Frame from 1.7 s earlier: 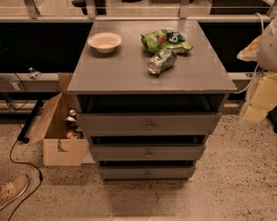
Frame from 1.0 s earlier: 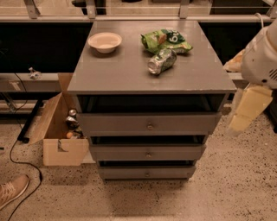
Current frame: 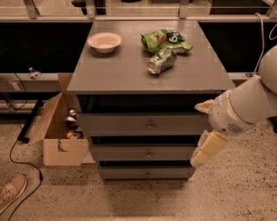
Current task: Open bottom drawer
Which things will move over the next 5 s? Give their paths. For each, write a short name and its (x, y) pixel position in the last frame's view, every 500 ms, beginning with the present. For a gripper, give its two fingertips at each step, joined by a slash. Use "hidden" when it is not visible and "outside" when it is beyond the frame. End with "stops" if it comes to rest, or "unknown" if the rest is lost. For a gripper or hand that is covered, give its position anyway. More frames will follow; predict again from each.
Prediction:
robot gripper: (195, 107)/(193, 165) (193, 118)/(193, 172) (187, 131)/(188, 181) (180, 145)/(180, 190) (176, 158)/(177, 199) (172, 167)/(173, 206) (168, 172)/(168, 209) (163, 171)/(163, 208) (162, 171)/(164, 207) (161, 169)/(165, 205) (160, 167)/(165, 202)

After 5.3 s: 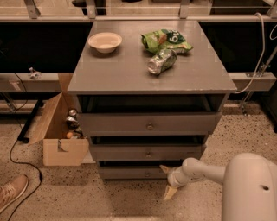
robot gripper: (160, 166)/(165, 199) (164, 162)/(168, 195) (167, 160)/(170, 194) (168, 160)/(171, 193) (171, 161)/(174, 193) (172, 162)/(173, 189) (171, 164)/(171, 183) (171, 168)/(171, 179) (171, 171)/(171, 178) (170, 171)/(171, 181) (170, 171)/(171, 187)

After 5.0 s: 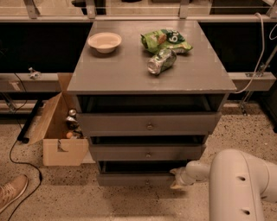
grey drawer with round knob: (147, 175) (147, 175) (147, 175) (147, 175) (147, 176) (147, 179) (147, 181) (147, 182) stops
robot gripper: (170, 171)/(171, 187) (171, 165)/(173, 194) (171, 163)/(174, 197) (170, 164)/(174, 197) (171, 169)/(174, 196) (171, 175)/(174, 195) (172, 182)/(173, 193) (172, 184)/(174, 196) (173, 186)/(174, 199) (173, 186)/(175, 200) (174, 183)/(177, 204)

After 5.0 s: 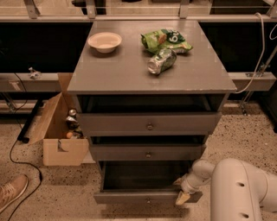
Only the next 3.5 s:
grey drawer with round knob: (148, 183) (148, 183) (148, 183) (148, 188) (148, 194) stops
robot gripper: (174, 183)/(177, 204) (174, 181)/(182, 213) (176, 186)/(183, 217) (178, 197)/(181, 216) (180, 210)/(182, 219) (180, 209)/(182, 219) (180, 208)/(182, 219) (181, 203)/(186, 219)

